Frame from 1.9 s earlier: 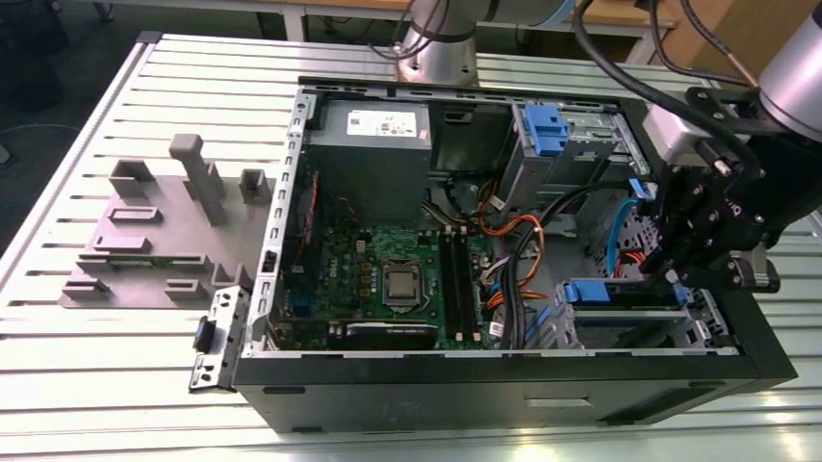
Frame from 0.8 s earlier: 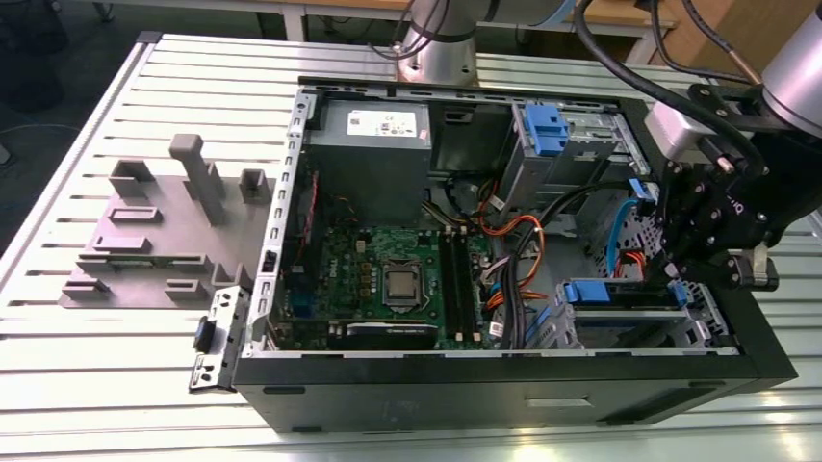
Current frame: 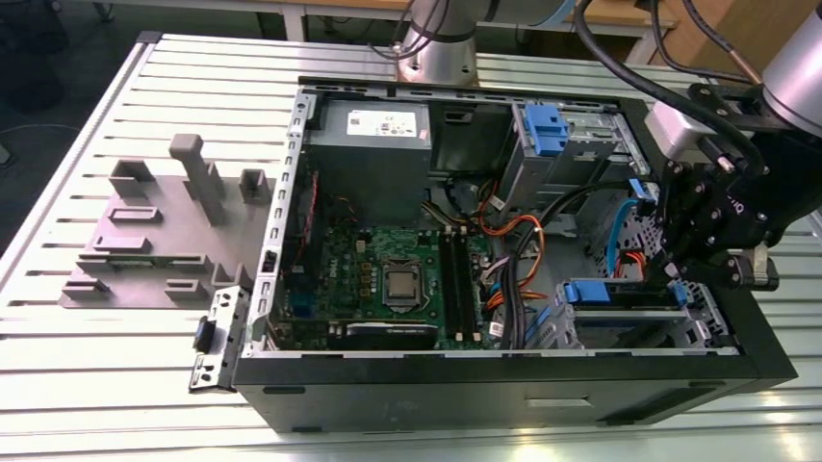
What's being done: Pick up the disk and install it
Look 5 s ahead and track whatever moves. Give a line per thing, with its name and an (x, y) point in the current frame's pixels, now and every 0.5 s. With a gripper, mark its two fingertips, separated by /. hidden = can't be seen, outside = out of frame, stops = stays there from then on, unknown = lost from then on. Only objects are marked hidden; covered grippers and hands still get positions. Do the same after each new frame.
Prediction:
gripper: (657, 276)/(657, 277) (657, 276)/(657, 277) (649, 276)/(650, 277) (646, 276)/(646, 277) (646, 276)/(646, 277) (647, 275)/(647, 275) (655, 267)/(655, 267) (665, 255)/(665, 256) (670, 244)/(671, 244) (664, 230)/(664, 231) (658, 217)/(658, 217)

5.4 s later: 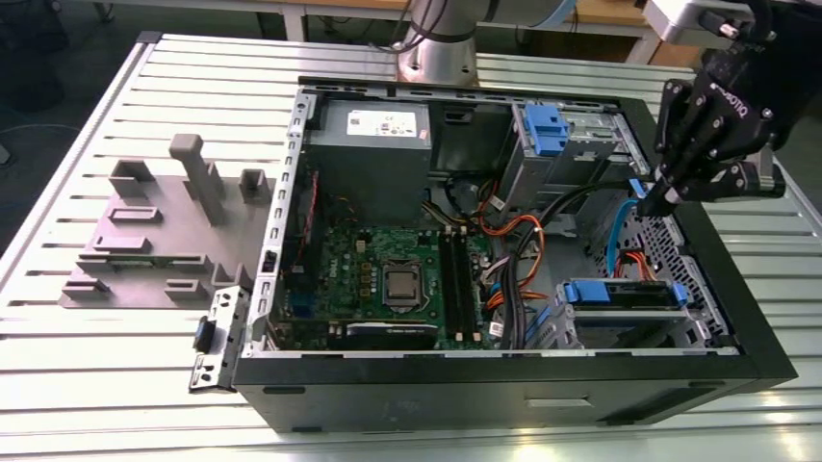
gripper: (656, 210)/(656, 211) (652, 202)/(652, 203) (651, 199)/(651, 200) (648, 195)/(653, 205) (645, 194)/(654, 209) (644, 197)/(652, 212) (642, 203)/(651, 218) (642, 210)/(651, 224) (644, 218)/(647, 223) stops

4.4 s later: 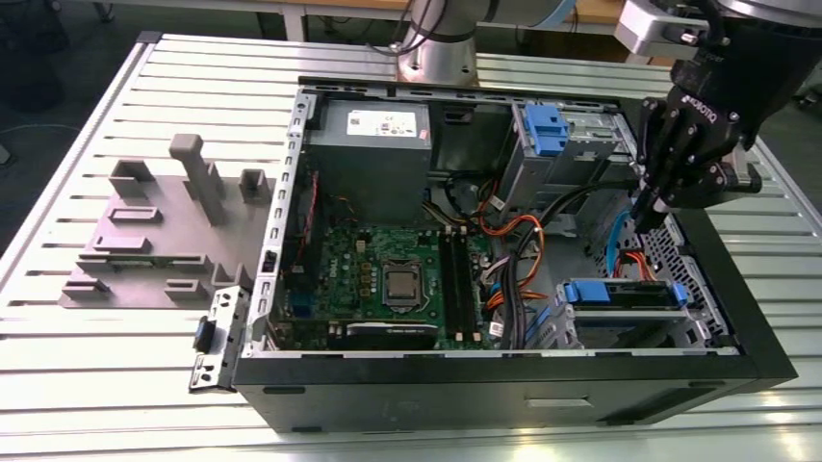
gripper: (644, 219)/(647, 223) (642, 222)/(645, 227) (636, 227)/(639, 232) (631, 228)/(634, 233) (627, 227)/(630, 231) (626, 227)/(628, 232) (629, 236)/(631, 241) (633, 249)/(636, 254) (637, 258)/(639, 263) (637, 263)/(639, 269) (636, 270)/(639, 276)

